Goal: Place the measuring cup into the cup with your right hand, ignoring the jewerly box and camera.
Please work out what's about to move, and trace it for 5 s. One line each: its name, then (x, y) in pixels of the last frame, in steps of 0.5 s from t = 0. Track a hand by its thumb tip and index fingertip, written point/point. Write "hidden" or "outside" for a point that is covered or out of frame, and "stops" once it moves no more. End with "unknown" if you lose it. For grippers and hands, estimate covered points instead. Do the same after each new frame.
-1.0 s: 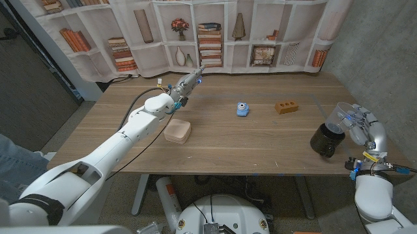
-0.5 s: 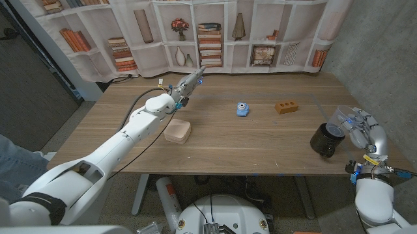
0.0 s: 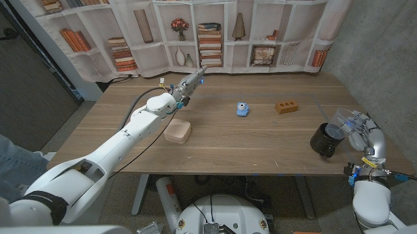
clear plastic measuring cup: (340, 124) (337, 125) (334, 126) (332, 127) (332, 128) (330, 129) (327, 133) (323, 137) stops
right robot hand: (339, 120)/(354, 111) (335, 121)/(350, 113) (332, 123)/(347, 116) (330, 124)/(345, 118) (329, 125)/(345, 119) (327, 125)/(344, 119) (325, 124)/(343, 116) (323, 122)/(341, 113) (323, 121)/(341, 112) (323, 119)/(341, 110) (323, 116)/(340, 109)

